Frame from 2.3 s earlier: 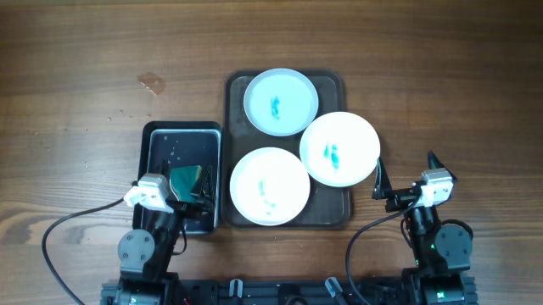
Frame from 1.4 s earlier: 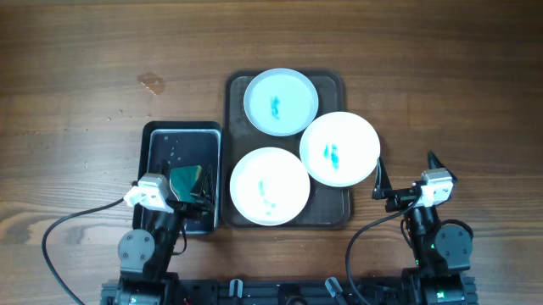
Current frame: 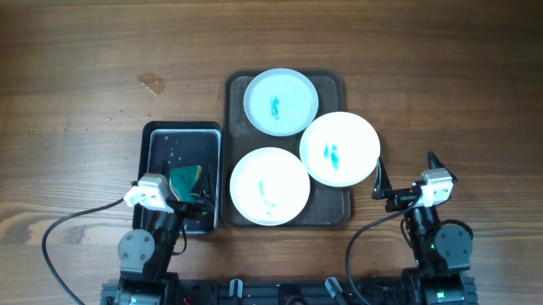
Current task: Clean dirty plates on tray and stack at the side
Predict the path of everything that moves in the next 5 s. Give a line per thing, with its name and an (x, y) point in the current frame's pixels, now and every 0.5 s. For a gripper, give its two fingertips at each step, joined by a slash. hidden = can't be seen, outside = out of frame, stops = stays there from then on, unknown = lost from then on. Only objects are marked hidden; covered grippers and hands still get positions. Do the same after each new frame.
robot's left gripper: (168, 161)/(208, 166) (168, 161)/(208, 166) (168, 161)/(208, 166) (168, 161)/(208, 166) (168, 161)/(208, 166) (168, 161)/(208, 166) (168, 156)/(209, 164) (162, 133)/(206, 139) (181, 138)/(222, 132) (181, 197)/(208, 181) (191, 184)/(201, 179)
robot's right gripper: (380, 159)/(427, 153) (380, 159)/(427, 153) (380, 159)/(427, 153) (380, 159)/(427, 153) (380, 159)/(427, 153) (380, 159)/(427, 153) (381, 157)/(428, 151) (371, 158)/(415, 140) (360, 120)/(391, 123) (317, 163)/(338, 162) (328, 151)/(349, 153)

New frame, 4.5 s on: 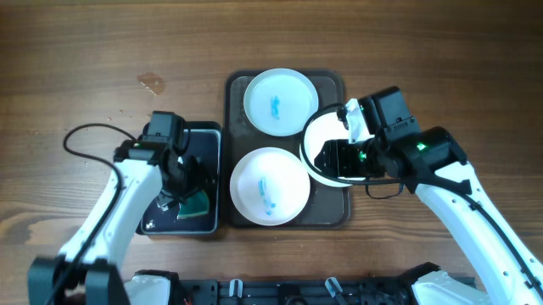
white plate with faint blue smear: (270, 186) (270, 186) (270, 186) (270, 186) (270, 186) (270, 186) (273, 183) (276, 178) (279, 172) (284, 168) (285, 168)
white plate with two blue streaks: (339, 149) (339, 149) (339, 149) (339, 149) (339, 149) (341, 146) (346, 140) (348, 137) (350, 134) (353, 129) (356, 125)
green and yellow sponge: (189, 191) (193, 186) (197, 181) (198, 179) (199, 179) (197, 163) (215, 161) (250, 169) (271, 171) (282, 168) (282, 171)
robot's left gripper: (181, 197)/(208, 181) (191, 184)/(201, 179) (189, 169)/(201, 165) (186, 178)/(209, 170) (199, 181)/(204, 179) (197, 159)/(197, 159) (222, 151)/(223, 151) (286, 169)/(286, 169) (262, 174)/(263, 174) (293, 166)/(293, 166) (289, 178)/(289, 178)
robot's right gripper: (317, 163)/(338, 162) (328, 151)/(349, 153) (318, 195)/(335, 194) (307, 197)/(324, 194) (307, 195)/(323, 192) (306, 194)/(316, 193) (312, 173)/(312, 173) (314, 171)/(315, 171) (315, 171)/(315, 171) (324, 168)/(324, 168) (320, 169)/(320, 169)

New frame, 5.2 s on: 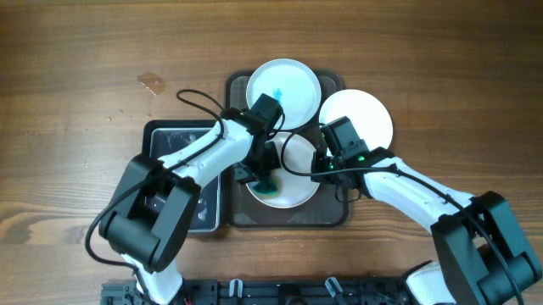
white plate with faint blue smear: (283, 169) (283, 165) (285, 165) (283, 166) (282, 168) (255, 155) (229, 142) (203, 129) (202, 127) (202, 125) (228, 105)
green and yellow sponge: (266, 174) (276, 162) (295, 168) (260, 169) (226, 171) (211, 174) (197, 177) (182, 180) stops
robot's left gripper: (263, 176)/(263, 176) (282, 163)/(283, 163) (299, 168)/(299, 168) (264, 159)/(264, 159) (222, 170)/(222, 170) (171, 182)/(192, 169) (131, 166)/(158, 139) (110, 174)/(141, 139) (102, 177)/(134, 141) stops
robot's right gripper: (319, 169)/(320, 169) (320, 169)/(320, 169) (322, 168)/(322, 168) (321, 169)/(321, 169) (319, 167)/(319, 167) (320, 159)/(320, 159) (265, 134)/(266, 134) (231, 114)/(231, 113) (227, 113)/(227, 113) (224, 114)/(224, 114) (221, 109)/(222, 108)

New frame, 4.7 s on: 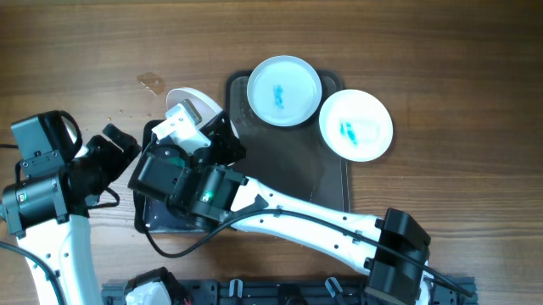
white plate with faint blue smear: (203, 125) (245, 93) (288, 61) (448, 114) (437, 144) stops
white plate with two blue streaks: (356, 125) (356, 125) (356, 125) (356, 125) (356, 125) (333, 144) (310, 162) (288, 180) stops
robot's left gripper: (102, 177)/(134, 141) (102, 177)/(133, 141) (101, 174)/(132, 139) (101, 174)/(132, 139) (101, 174)/(132, 139) (102, 174)/(133, 138) (102, 174)/(133, 138) (131, 174)/(169, 150) (169, 192)/(193, 178) (192, 196)/(193, 196) (171, 176)/(185, 170)
robot's right gripper: (224, 113)/(225, 113) (228, 104)/(229, 104) (353, 58)/(353, 58) (475, 162)/(475, 162) (423, 128)/(438, 138) (376, 118)/(391, 118) (383, 131)/(384, 131) (326, 174)/(326, 174) (331, 149)/(342, 150) (333, 151)/(344, 152) (334, 153)/(345, 154)

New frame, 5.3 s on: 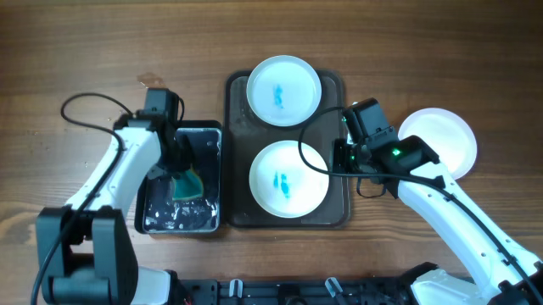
white plate with two blue streaks: (288, 179) (288, 179) (288, 179) (287, 172) (287, 167) (288, 164) stops
green and yellow sponge: (184, 176) (188, 176) (189, 152) (249, 161) (287, 167) (292, 168) (297, 169) (276, 169) (278, 159) (279, 158) (224, 162)
robot's left gripper: (176, 169)/(182, 167) (184, 181)/(187, 180) (190, 156)/(190, 156) (262, 154)/(262, 154) (282, 173)/(283, 173) (267, 161)/(267, 161) (311, 171)/(311, 171) (269, 175)/(269, 175) (281, 161)/(281, 161) (290, 169)/(290, 169) (225, 164)/(225, 164)
robot's right gripper: (335, 155)/(345, 156) (326, 164)/(340, 163) (319, 168)/(331, 168) (321, 166)/(322, 166) (322, 165)/(322, 165) (323, 163)/(323, 163) stops

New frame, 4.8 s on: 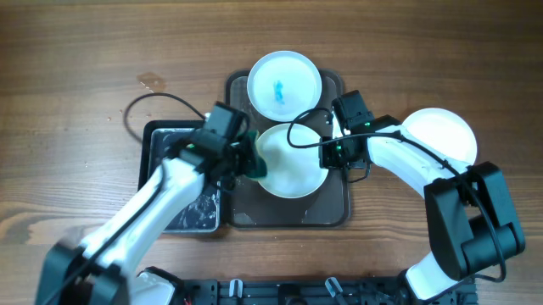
white plate with two blue streaks: (291, 161) (287, 159) (247, 151) (208, 142) (197, 125) (203, 118) (200, 124) (198, 126) (211, 124) (277, 129) (377, 138)
green and yellow sponge: (250, 156) (186, 170) (185, 176) (185, 181) stops
robot's left gripper: (252, 159)/(252, 159) (183, 173)/(183, 173) (165, 166)/(198, 150) (110, 172)/(142, 139) (107, 177)/(138, 142) stops
robot's right gripper: (325, 162)/(326, 162) (320, 153)/(321, 153) (328, 142)/(328, 142) (246, 125)/(246, 125) (225, 106)/(225, 106) (227, 107)/(227, 107) (221, 113)/(222, 113) (217, 115)/(217, 115) (215, 114)/(215, 114) (335, 77)/(335, 78) (457, 165)/(458, 168)

